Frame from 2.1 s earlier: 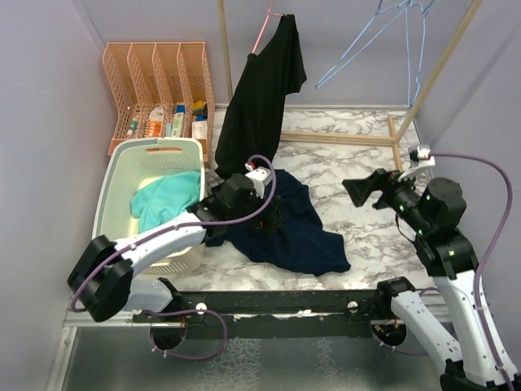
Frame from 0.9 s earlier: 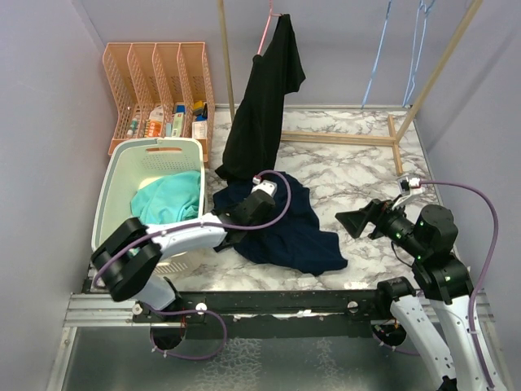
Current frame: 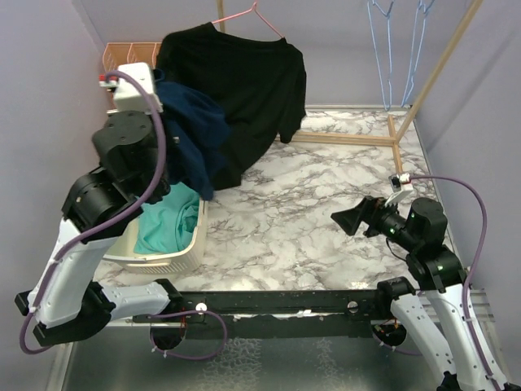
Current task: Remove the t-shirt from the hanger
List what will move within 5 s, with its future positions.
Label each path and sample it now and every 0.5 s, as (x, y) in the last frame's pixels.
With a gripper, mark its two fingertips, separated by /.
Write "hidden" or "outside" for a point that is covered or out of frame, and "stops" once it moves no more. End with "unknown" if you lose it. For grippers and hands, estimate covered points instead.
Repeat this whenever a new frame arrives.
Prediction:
navy blue t-shirt: (186, 132) (173, 163) (211, 201) (235, 231) (237, 233) (237, 233) (243, 221) (215, 142) (134, 146) (159, 205) (162, 212)
black printed t-shirt: (233, 95) (224, 90) (241, 98) (236, 96) (239, 96) (240, 98) (247, 101) (256, 110) (252, 113) stops
pink wire hanger: (243, 29) (242, 29) (256, 34) (253, 34) (254, 34) (255, 34) (260, 34) (264, 33) stops
robot's left gripper: (150, 109)/(153, 109) (128, 137)/(132, 137) (160, 143)/(182, 145) (233, 150)/(259, 161) (238, 210)/(262, 222) (240, 232)/(262, 241) (258, 210)/(260, 211) (192, 115)/(196, 115) (148, 115)/(151, 114) (149, 176)/(152, 176) (156, 183)/(187, 176)
robot's right gripper: (333, 214)/(354, 211) (330, 213)/(350, 210) (329, 213)/(348, 211) (325, 214)/(344, 212) (331, 215)/(350, 212) (331, 216)/(351, 214) (332, 217)/(352, 214) (331, 217)/(352, 214) (331, 217)/(351, 215) (330, 217)/(350, 215) (323, 214)/(340, 210)

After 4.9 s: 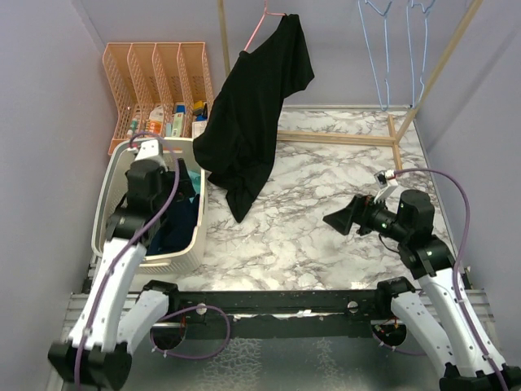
black printed t-shirt: (252, 113) (252, 113) (252, 113) (252, 114) (253, 116) (263, 117) (275, 114) (268, 114) (270, 112) (272, 103) (294, 127)
pink wire hanger: (264, 33) (264, 33) (264, 33) (264, 33) (266, 33) (275, 30) (275, 33) (274, 30) (283, 29) (293, 20) (325, 52)
robot's left gripper: (158, 187)/(189, 180) (164, 189)/(193, 186) (161, 190)/(190, 188) (160, 191)/(188, 189) (160, 191)/(188, 189) (160, 191)/(188, 189) (160, 191)/(189, 189) (161, 191)/(189, 189) (162, 191)/(190, 189) (162, 191)/(191, 189) (169, 190)/(199, 190)
robot's right gripper: (325, 217)/(343, 214) (292, 179)/(295, 176) (246, 71)/(269, 65) (235, 59)/(259, 57) (232, 61)/(254, 60) (273, 72)/(294, 72) (283, 58)/(301, 58) (279, 71)/(288, 70) (287, 69)/(289, 69) (297, 61)/(299, 60) (328, 98)/(330, 98)

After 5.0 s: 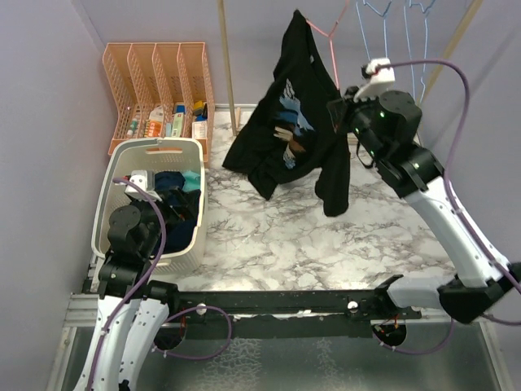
black printed t-shirt: (294, 127) (296, 161) (295, 199) (295, 226) (292, 231) (288, 227) (279, 218) (271, 215) (265, 218) (257, 224) (258, 230)
pink wire hanger: (326, 52) (321, 101) (312, 156) (305, 195) (298, 198) (288, 192) (271, 178) (258, 173) (248, 178) (240, 192) (244, 204)
robot's left gripper: (171, 189)/(200, 189) (224, 141)/(238, 154) (297, 162)/(294, 181) (312, 181)/(311, 193) (306, 194)/(306, 194) (297, 175)/(297, 176) (281, 159)/(281, 159) (265, 160)/(265, 161) (252, 167)/(253, 168) (243, 182)/(243, 183) (244, 196)/(245, 197)
robot's right gripper: (329, 103)/(331, 102) (334, 195)/(336, 194) (333, 234)/(333, 233) (331, 235)/(331, 233) (330, 234)/(331, 232) (334, 231)/(347, 215) (364, 209)/(366, 209) (367, 204)/(368, 204) (365, 203)/(366, 204) (376, 200)/(377, 200) (388, 189)/(389, 189)

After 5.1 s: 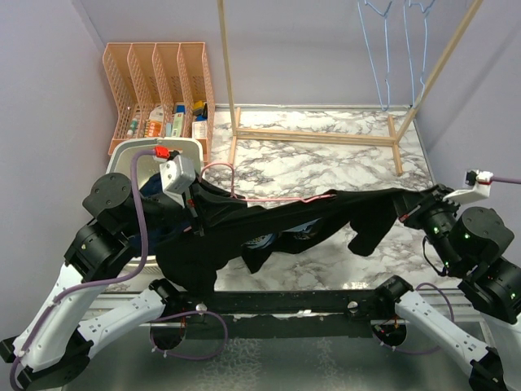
black printed t-shirt: (258, 232) (262, 231) (262, 241) (255, 248) (255, 248) (260, 241) (266, 235) stops
pink wire hanger: (246, 207) (255, 199) (272, 196) (285, 202) (282, 210) (315, 185) (337, 163) (345, 110) (349, 48) (338, 34) (342, 36)
robot's left gripper: (245, 200)/(246, 201) (241, 193)/(241, 194) (273, 183)/(274, 184) (288, 196)/(288, 197) (288, 202)/(288, 203) (289, 172)/(295, 185) (238, 156)/(263, 173) (224, 171)/(247, 185) (230, 176)/(252, 191) (233, 180)/(254, 195) (238, 182)/(260, 195)
robot's right gripper: (394, 188)/(395, 188) (378, 191)/(380, 192) (350, 200)/(362, 199) (342, 213)/(351, 202) (324, 216)/(328, 205) (342, 205)/(343, 204) (353, 193)/(355, 192) (343, 131)/(345, 131) (352, 60)/(354, 61) (337, 55)/(339, 55) (319, 69)/(341, 71)

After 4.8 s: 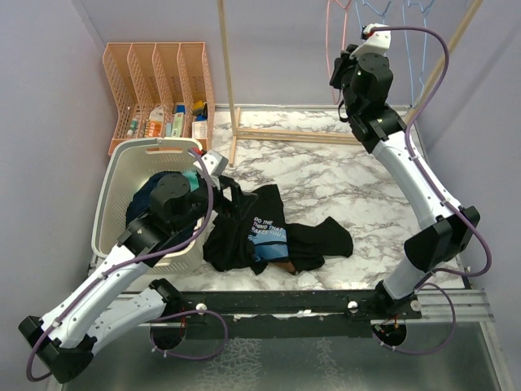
black printed t-shirt: (268, 235) (268, 235) (268, 235) (271, 235) (272, 235) (260, 222) (205, 143) (160, 166) (161, 208) stops
pink wire hanger: (339, 37) (349, 34) (337, 37) (345, 40) (345, 39) (339, 39) (345, 40) (338, 39) (347, 41) (339, 39) (343, 39)
robot's left gripper: (236, 181)/(257, 195) (239, 183)/(262, 196) (249, 214)/(273, 224) (261, 228)/(286, 241) (263, 238)/(281, 247) (262, 217)/(263, 218) (205, 112)/(207, 112) (140, 127)/(142, 127) (164, 213)/(190, 210) (161, 170)/(195, 164) (206, 177)/(232, 184)
robot's right gripper: (336, 60)/(338, 60) (318, 101)/(351, 101) (329, 194)/(355, 189) (328, 204)/(355, 200) (329, 204)/(355, 201) (329, 203)/(355, 201) (328, 203)/(354, 201) (327, 204)/(354, 201) (326, 204)/(352, 202) (325, 204)/(352, 203) (325, 199)/(352, 199)

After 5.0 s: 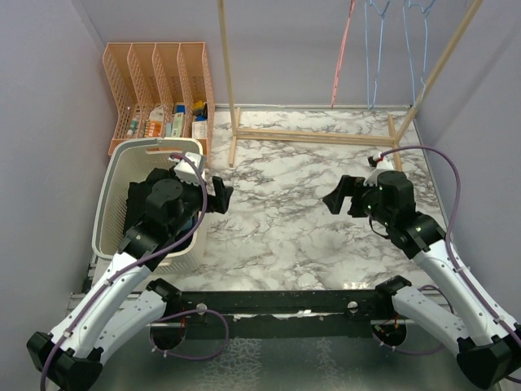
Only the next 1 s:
robot's right gripper: (325, 198)/(352, 198) (331, 184)/(359, 185) (331, 180)/(360, 181)

